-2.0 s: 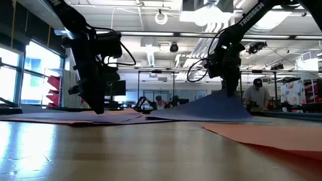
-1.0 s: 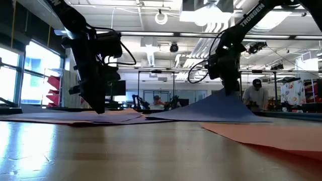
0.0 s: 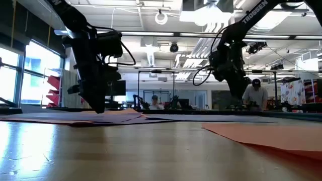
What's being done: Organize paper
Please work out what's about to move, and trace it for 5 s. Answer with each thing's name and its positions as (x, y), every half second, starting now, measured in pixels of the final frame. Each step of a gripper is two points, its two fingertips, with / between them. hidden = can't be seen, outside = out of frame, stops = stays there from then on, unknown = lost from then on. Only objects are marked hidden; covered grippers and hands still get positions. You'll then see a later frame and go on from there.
blue paper sheet: (211, 118) (211, 118) (211, 118) (224, 118) (240, 118) (244, 118) stops
purple paper sheet: (78, 117) (78, 117) (78, 117) (78, 117) (78, 117) (78, 117) (78, 117) (79, 117) (84, 117) (87, 116) (90, 115)
purple paper sheet: (118, 121) (118, 121) (118, 121) (118, 121) (118, 121) (118, 121) (118, 121) (119, 121) (121, 121) (125, 118) (128, 116)
left gripper: (99, 114)/(102, 114) (109, 110)/(112, 109) (119, 106)/(123, 105) (118, 99)/(121, 98) (114, 95)/(117, 94) (94, 80)/(97, 80) (51, 103)/(55, 102) (57, 119)/(61, 118) (63, 119)/(67, 119) stops
right gripper: (233, 97)/(240, 100) (216, 104)/(221, 105) (198, 110)/(201, 111) (216, 119)/(219, 120) (234, 114)/(237, 115) (215, 93)/(220, 95) (151, 82)/(159, 89) (142, 102)/(153, 107) (142, 110)/(156, 116) (139, 109)/(152, 115) (134, 106)/(146, 111)

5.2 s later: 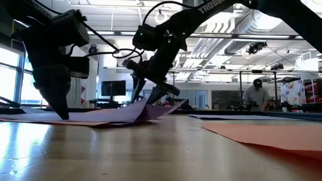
purple paper sheet: (92, 115) (89, 116) (85, 118) (88, 117) (91, 116) (87, 118) (87, 118) (88, 118) (89, 118) (90, 118) (72, 85)
purple paper sheet: (130, 115) (128, 117) (126, 120) (126, 118) (127, 116) (127, 121) stops
right gripper: (132, 105)/(143, 110) (135, 106)/(147, 111) (140, 110)/(154, 114) (138, 111)/(153, 114) (136, 112)/(152, 115) (145, 113)/(162, 116) (141, 110)/(157, 115) (140, 110)/(155, 115) (139, 111)/(152, 114) (138, 111)/(150, 114) outside

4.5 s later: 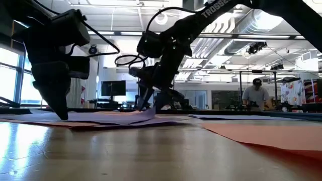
purple paper sheet: (90, 118) (72, 85) (55, 52) (20, 18) (56, 64) (113, 123) (60, 127) (31, 127) (29, 129) (33, 135) (33, 137)
orange paper sheet: (80, 120) (82, 120) (85, 119) stops
left gripper: (63, 120)/(67, 120) outside outside outside outside outside outside outside outside outside (81, 25)/(85, 23)
right gripper: (138, 111)/(150, 114) outside outside outside outside (126, 75)/(130, 75) (115, 95)/(118, 96) (86, 106)/(89, 112) (64, 104)/(84, 121) (90, 80)/(118, 99) (140, 83)/(159, 92)

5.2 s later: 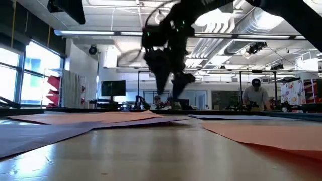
purple paper sheet: (127, 121) (127, 121) (123, 121) (117, 120) (137, 101) (173, 69) (162, 31) (73, 17) (49, 25) (45, 35) (26, 6)
orange paper sheet: (87, 119) (87, 119) (84, 119) (82, 118) (93, 117) (113, 116) (114, 119) stops
left gripper: (81, 25)/(85, 23) (94, 45)/(97, 44) (101, 55)/(104, 54) (102, 57)/(105, 56) (99, 51)/(102, 50) (95, 41)/(98, 40) (82, 18)/(85, 17) outside outside outside outside
right gripper: (159, 95)/(175, 100) (168, 103)/(188, 118) (162, 106)/(184, 125) (155, 112)/(166, 122) (166, 84)/(169, 86) (184, 30)/(187, 31) outside outside outside outside (48, 0)/(52, 2)

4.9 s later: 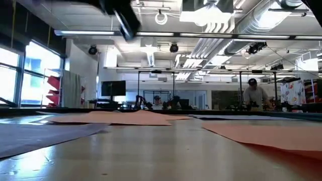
purple paper sheet: (28, 3) (18, 19) (24, 50) (27, 75) (34, 94) (42, 100) (41, 108) (39, 118) (33, 126) (28, 131) (33, 133)
right gripper: (48, 0)/(52, 2) outside outside (71, 68)/(75, 71) (93, 82)/(97, 85) (105, 96)/(109, 99) (106, 99)/(112, 102) (107, 99)/(114, 103) (97, 99)/(111, 108) (74, 74)/(102, 98) (49, 54)/(86, 80)

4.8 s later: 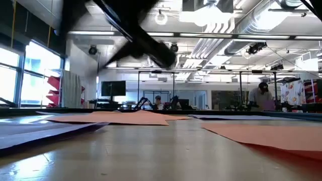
purple paper sheet: (35, 137) (36, 138) (37, 139) (38, 140) (40, 141) stops
purple paper sheet: (33, 133) (34, 134) (35, 136) (37, 138) (39, 139) stops
orange paper sheet: (111, 119) (111, 119) (111, 119) (111, 119) (111, 119) (111, 119) (111, 119) (112, 119) (116, 115) (122, 108) (126, 107)
left gripper: outside outside outside outside outside outside (83, 54)/(86, 53) (80, 101)/(83, 100) (84, 117)/(88, 117) (90, 115)/(94, 115) (89, 115)/(93, 114)
right gripper: (59, 38)/(99, 70) (35, 78)/(66, 96) (10, 117)/(33, 122) (37, 105)/(55, 107) (100, 59)/(112, 64) (167, 56)/(173, 60) (180, 82)/(185, 88) (159, 96)/(169, 107) (152, 104)/(168, 119) (151, 99)/(166, 114) (153, 95)/(166, 109)

